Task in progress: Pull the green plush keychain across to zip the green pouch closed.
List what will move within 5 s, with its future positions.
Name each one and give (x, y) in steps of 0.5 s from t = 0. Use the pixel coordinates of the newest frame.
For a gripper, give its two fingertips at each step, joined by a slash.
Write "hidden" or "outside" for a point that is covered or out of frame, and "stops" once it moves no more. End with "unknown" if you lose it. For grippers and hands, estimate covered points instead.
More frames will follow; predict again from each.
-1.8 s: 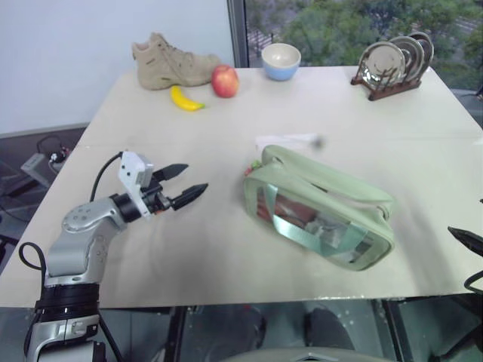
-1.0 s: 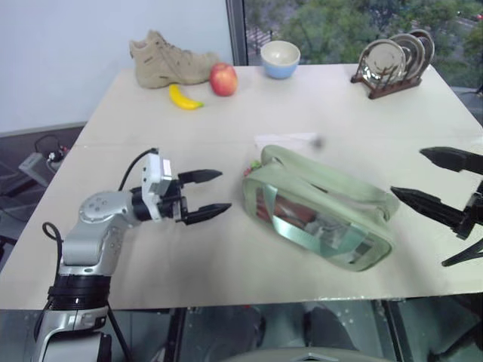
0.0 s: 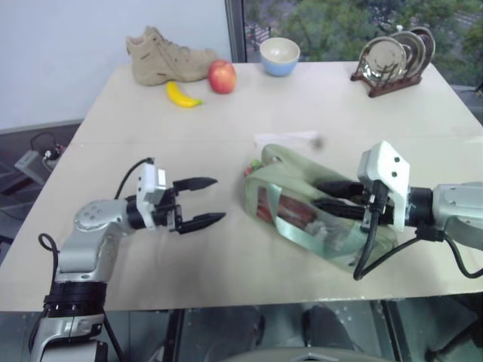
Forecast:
green zippered pouch: (318, 208) (318, 175) (316, 157) (314, 161) (312, 161) (312, 160) stops
green plush keychain: (255, 168) (251, 152) (250, 145) (250, 149) (247, 147) (255, 127) (285, 116) (286, 123) (286, 124) (287, 121) (288, 119)
left gripper: (218, 181)/(226, 214) (215, 175)/(227, 204) (213, 171)/(229, 195) (220, 164)/(237, 178) (235, 154)/(246, 160) (248, 135)/(251, 140) (267, 119)/(267, 129) (239, 142)/(244, 158) (238, 150)/(248, 168) (248, 153)/(255, 162) (250, 156)/(254, 159)
right gripper: (315, 186)/(312, 202) (314, 153)/(312, 164) (311, 139)/(312, 148) (306, 148)/(310, 158) (305, 148)/(308, 158) (305, 146)/(307, 156) (304, 146)/(305, 155) (302, 146)/(303, 155) (301, 146)/(302, 155) (307, 126)/(303, 146) (304, 118)/(299, 131)

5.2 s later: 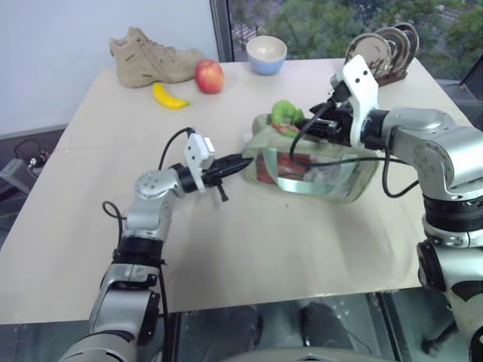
green zippered pouch: (310, 158) (310, 158) (303, 147) (305, 151) (308, 155) (308, 155) (309, 153) (315, 150) (318, 148) (312, 146) (309, 142)
green plush keychain: (288, 118) (289, 118) (271, 105) (271, 106) (270, 109) (266, 113) (266, 106) (269, 101) (272, 97) (262, 99) (260, 100)
left gripper: (251, 156)/(254, 159) (251, 156)/(254, 158) (244, 152)/(248, 155) (247, 153)/(251, 155) (248, 156)/(253, 158) (248, 158)/(254, 161) (248, 155)/(253, 157) (254, 152)/(258, 154) (260, 152)/(266, 154) (252, 152)/(261, 161) (257, 153)/(262, 156)
right gripper: (300, 121)/(296, 125) (297, 117)/(296, 121) (367, 63)/(364, 69) (315, 81)/(302, 102) (281, 93)/(279, 112) (271, 108)/(270, 115) (276, 103)/(275, 109) (280, 99)/(279, 105) (282, 94)/(281, 100) (274, 93)/(273, 100) (270, 96)/(266, 108)

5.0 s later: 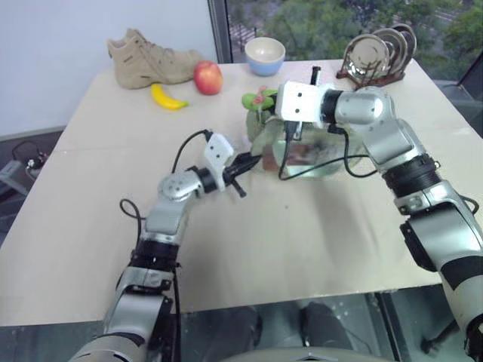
green plush keychain: (260, 100) (265, 86) (271, 97) (265, 108) (267, 110) (263, 115) (258, 125) (285, 103) (311, 81) (358, 90) (385, 151)
left gripper: (257, 153)/(262, 156) (255, 147)/(261, 150) (260, 154)/(264, 157) (260, 158)/(264, 160) (260, 159)/(265, 162) (260, 161)/(265, 163) (260, 162)/(265, 164) (261, 160)/(266, 163) stops
right gripper: (270, 96)/(266, 108) (272, 84)/(271, 91) (282, 92)/(281, 99) (290, 77)/(280, 96) (280, 84)/(280, 88) (266, 94)/(272, 103) (253, 105)/(257, 110) (283, 89)/(286, 95) (313, 73)/(315, 79) (360, 85)/(360, 91) (380, 142)/(380, 148)

